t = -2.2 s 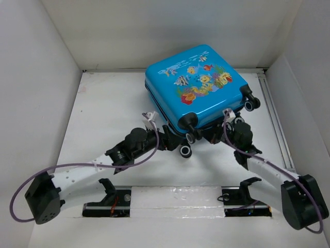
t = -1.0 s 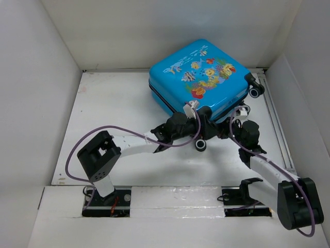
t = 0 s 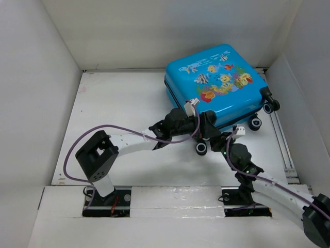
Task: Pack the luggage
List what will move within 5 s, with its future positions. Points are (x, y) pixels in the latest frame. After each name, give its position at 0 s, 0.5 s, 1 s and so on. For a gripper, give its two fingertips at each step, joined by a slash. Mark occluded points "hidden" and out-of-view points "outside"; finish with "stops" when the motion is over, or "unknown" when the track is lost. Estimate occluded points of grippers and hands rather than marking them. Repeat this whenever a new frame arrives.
blue suitcase with fish pictures: (217, 92) (215, 91) (214, 91) (214, 90) (213, 89) (213, 89) (213, 89) (213, 89) (210, 89) (207, 89) (206, 89)
robot's left gripper: (209, 132)/(221, 132) (193, 125)/(206, 130) (190, 133)/(203, 136) (203, 136)/(204, 136) (200, 124)/(206, 126) (171, 137)/(179, 137) (181, 143)/(187, 144) (185, 142)/(191, 144) (184, 139)/(191, 140) (177, 136)/(185, 136) (175, 134)/(183, 134)
robot's right gripper: (208, 134)/(208, 134) (203, 131)/(203, 131) (202, 131)/(202, 131) (201, 131)/(201, 131) (193, 136)/(199, 136) (193, 145)/(203, 143) (192, 128)/(209, 125) (193, 129)/(203, 126) (178, 129)/(185, 128) (170, 127)/(175, 129) (167, 127)/(171, 128)

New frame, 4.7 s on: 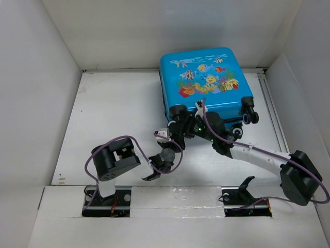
blue suitcase with fish pictures: (206, 89) (206, 89) (205, 88) (204, 84) (205, 83) (202, 89) (202, 93) (205, 89) stops
robot's left gripper: (175, 135)/(183, 134) (173, 133)/(182, 131) (173, 130)/(182, 129) (173, 126)/(181, 124) (175, 118)/(177, 118) (160, 142)/(161, 142) (166, 138)/(170, 137) (168, 142)/(177, 143) (178, 133)/(190, 137) stops
robot's right gripper: (167, 127)/(172, 129) (166, 127)/(171, 128) (165, 125)/(170, 126) (162, 117)/(166, 119) (166, 115)/(170, 117) (170, 133)/(175, 133) (198, 136)/(205, 135) (209, 132)/(219, 130) (212, 133)/(214, 132) (207, 133)/(211, 131) (206, 130)/(206, 129)

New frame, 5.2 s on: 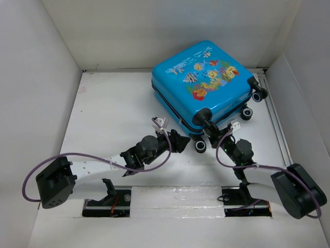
robot's left gripper: (180, 134)/(189, 138) (200, 124)/(209, 127) (206, 125)/(214, 126) (208, 123)/(217, 125) (191, 111)/(203, 113) (178, 128)/(184, 128) (197, 127)/(204, 129) (197, 129)/(204, 130) (197, 127)/(202, 128) (193, 127)/(194, 127) (171, 120)/(173, 120)
robot's right gripper: (205, 129)/(205, 129) (203, 131)/(203, 131) (207, 131)/(207, 131) (184, 148)/(184, 148) (170, 146)/(173, 143) (192, 123)/(205, 119) (206, 122)/(223, 121) (201, 122)/(213, 118) (199, 122)/(210, 118) (199, 124)/(209, 120) (204, 127)/(204, 127)

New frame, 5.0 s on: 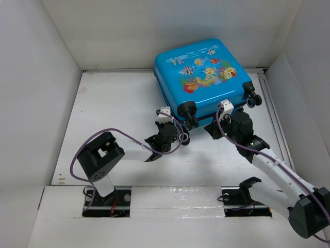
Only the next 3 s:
blue suitcase with fish pictures: (203, 85) (202, 85) (201, 85) (201, 86) (200, 89) (198, 92) (194, 99)
robot's left gripper: (170, 120)/(171, 120) (164, 118)/(165, 118) (164, 119)/(165, 119) (163, 118)/(164, 118) (163, 117)/(165, 117) (131, 117)/(146, 108) (131, 125)/(145, 120)
robot's right gripper: (204, 127)/(204, 127) (188, 124)/(199, 116) (170, 124)/(182, 117) (174, 120)/(183, 116) (179, 124)/(187, 121) (174, 131)/(182, 127) (157, 152)/(170, 139)

